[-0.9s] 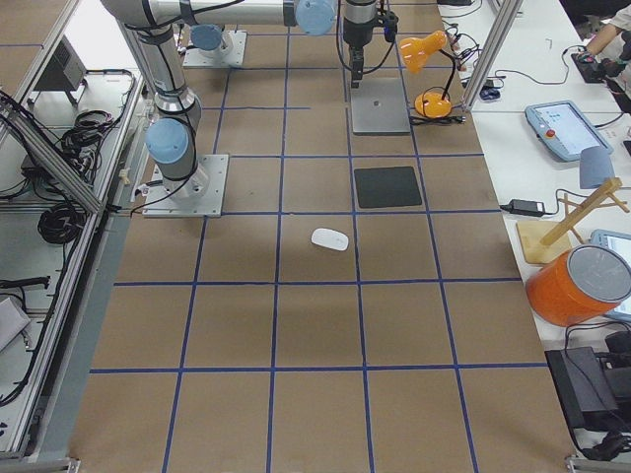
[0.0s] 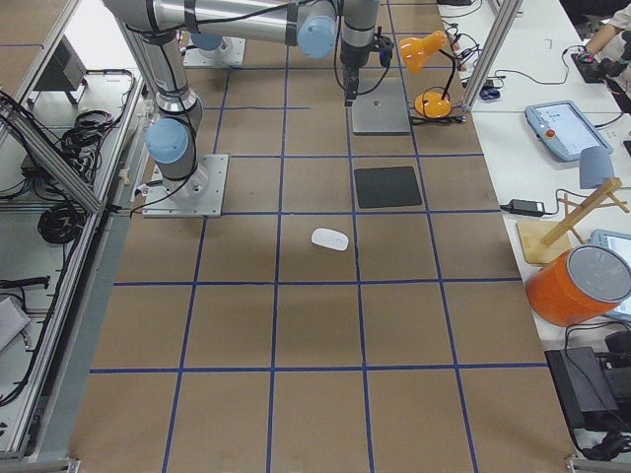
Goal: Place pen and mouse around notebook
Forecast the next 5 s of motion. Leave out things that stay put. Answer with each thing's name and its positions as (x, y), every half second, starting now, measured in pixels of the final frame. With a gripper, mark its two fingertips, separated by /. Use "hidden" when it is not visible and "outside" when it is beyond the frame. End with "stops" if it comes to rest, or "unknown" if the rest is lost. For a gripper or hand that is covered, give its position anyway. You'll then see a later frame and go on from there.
white computer mouse: (330, 239) (330, 239) (330, 239) (330, 239) (330, 239) (329, 239) (330, 238) (349, 220) (381, 189) (391, 180) (391, 181)
pink pen: hidden hidden (324, 18) (324, 18) (324, 18) (324, 18) (325, 17) (326, 13) hidden hidden (345, 29)
right gripper: (348, 106)/(349, 100) (343, 170)/(345, 161) (339, 234)/(342, 223) (335, 248)/(338, 234) (330, 254)/(334, 236) (329, 252)/(333, 237) (330, 248)/(333, 236) (348, 231)/(350, 218) (382, 199)/(381, 187) (395, 189)/(393, 177) (398, 189)/(395, 176)
left gripper: outside outside (325, 7)/(325, 2) (326, 13)/(326, 8) (327, 20)/(327, 15) (327, 20)/(327, 15) (327, 19)/(327, 15) (328, 15)/(328, 11) outside outside (345, 27)/(350, 30)

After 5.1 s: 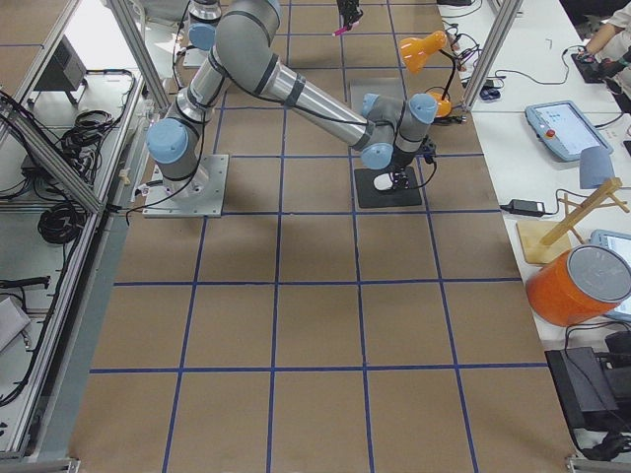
pink pen: (345, 29) hidden hidden hidden (326, 101) (326, 104) stops
right gripper: (398, 189)/(395, 176) (398, 170)/(396, 160) (395, 151)/(394, 142) (374, 125)/(373, 117) (352, 99)/(352, 92) stops
left gripper: (345, 27)/(350, 30) (338, 52)/(344, 54) (331, 76)/(338, 77) (327, 84)/(335, 85) (322, 92)/(332, 93) (321, 97)/(333, 100) (319, 101)/(334, 103) outside outside outside outside

